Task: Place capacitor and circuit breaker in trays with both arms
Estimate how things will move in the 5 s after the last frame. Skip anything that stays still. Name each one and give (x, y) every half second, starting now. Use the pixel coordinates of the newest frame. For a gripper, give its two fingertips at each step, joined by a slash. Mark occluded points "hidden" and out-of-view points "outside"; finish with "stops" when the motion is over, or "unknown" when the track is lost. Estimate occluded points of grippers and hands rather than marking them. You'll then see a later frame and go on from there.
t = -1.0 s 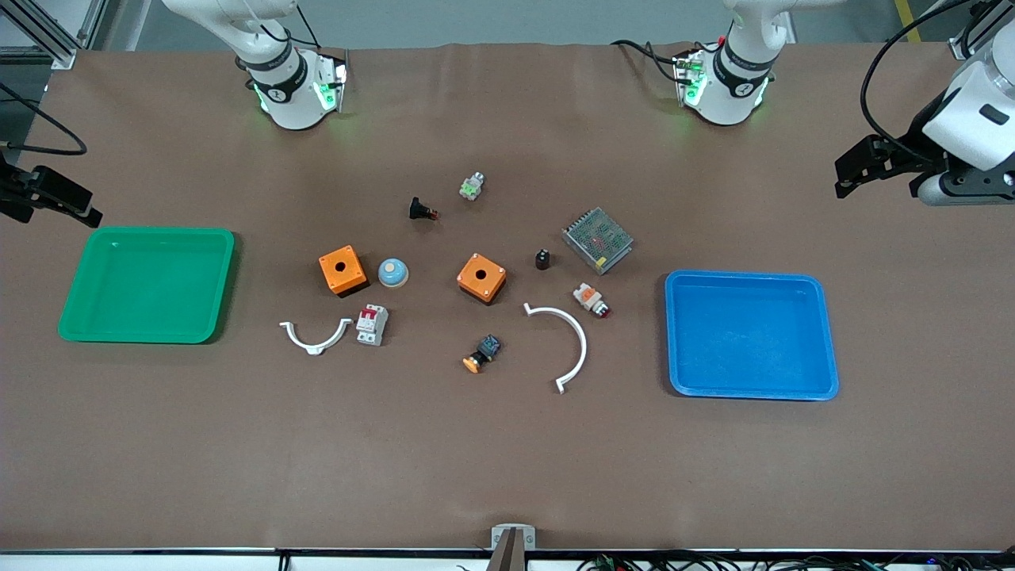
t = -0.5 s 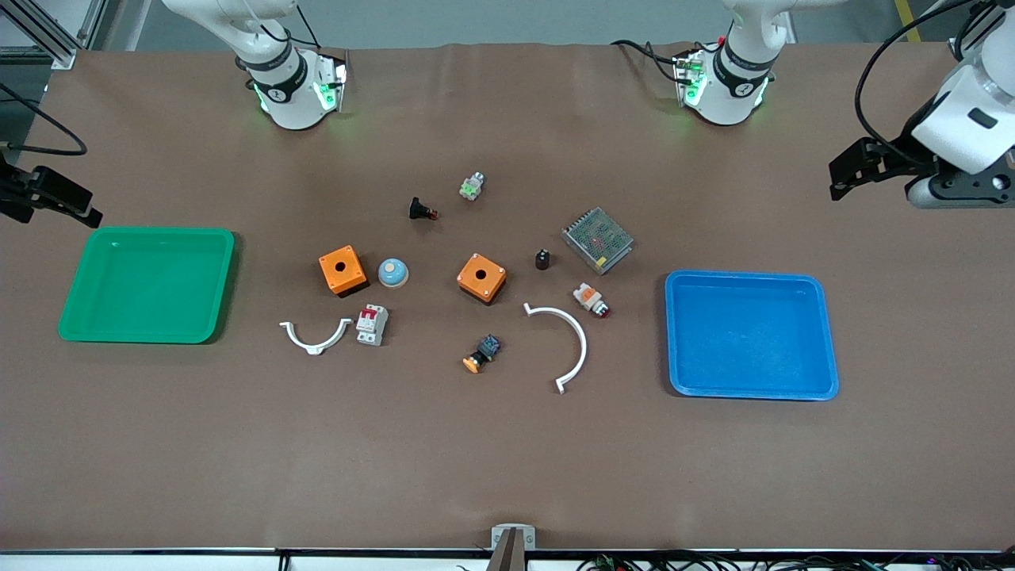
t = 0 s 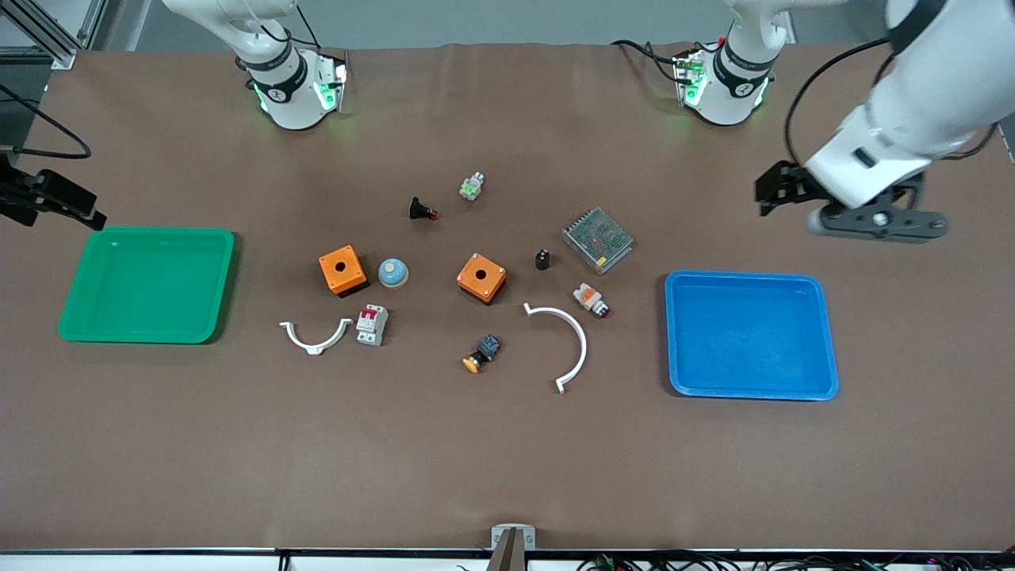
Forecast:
small black cylindrical capacitor: (542, 259) (542, 259) hidden hidden hidden hidden hidden hidden hidden (749, 344) (752, 339)
white circuit breaker with red switch: (371, 325) (371, 325) (371, 325) (371, 325) (371, 325) (371, 325) (370, 326) (315, 318) (218, 303) (122, 289) (133, 284)
robot's left gripper: (763, 211)/(828, 217) (647, 247)/(703, 248) (572, 261)/(617, 257) (527, 265)/(557, 258) (526, 265)/(552, 257) (532, 266)/(546, 261) (594, 303)/(610, 298) (681, 329)/(696, 322) (737, 342)/(750, 334) (741, 346)/(759, 337) (752, 341)/(800, 331)
robot's right gripper: (38, 220)/(102, 224) (194, 258)/(252, 260) (310, 283)/(361, 287) (334, 309)/(379, 313) (343, 309)/(386, 314) (351, 313)/(389, 316) (362, 315)/(380, 317) (328, 306)/(347, 307) (165, 285)/(184, 285) (108, 279)/(126, 279) (119, 274)/(137, 274)

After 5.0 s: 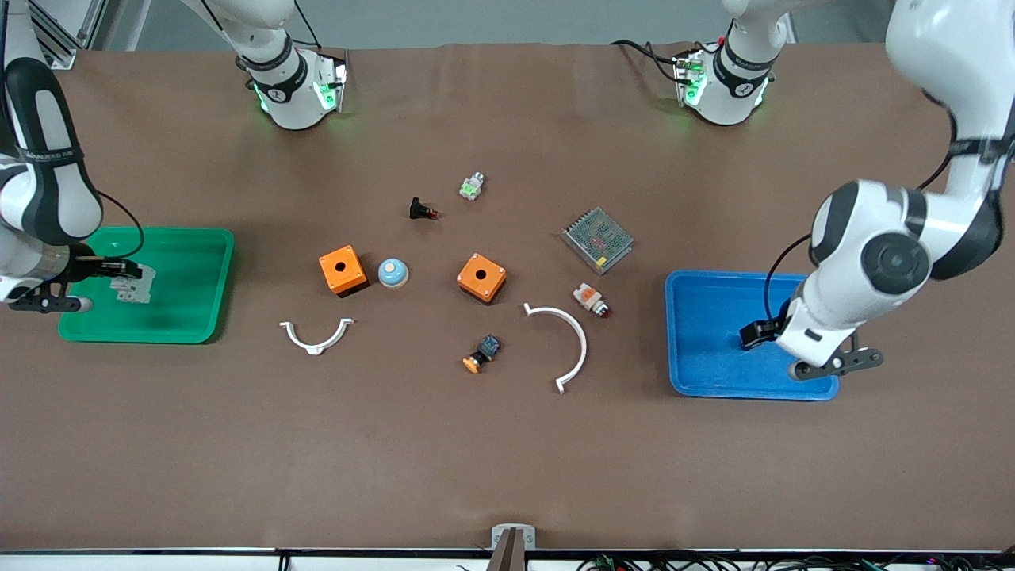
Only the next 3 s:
robot's left gripper: (752, 341)/(800, 331) (803, 305)/(866, 300) (830, 266)/(900, 260) (842, 231)/(914, 227) (860, 204)/(930, 203) (853, 196)/(922, 195) (853, 198)/(922, 197)
robot's right gripper: (119, 274)/(137, 274) (129, 276)/(146, 277) (116, 277)/(149, 278) (74, 268)/(125, 270) (104, 252)/(159, 253) (81, 232)/(141, 233) (28, 222)/(93, 225)

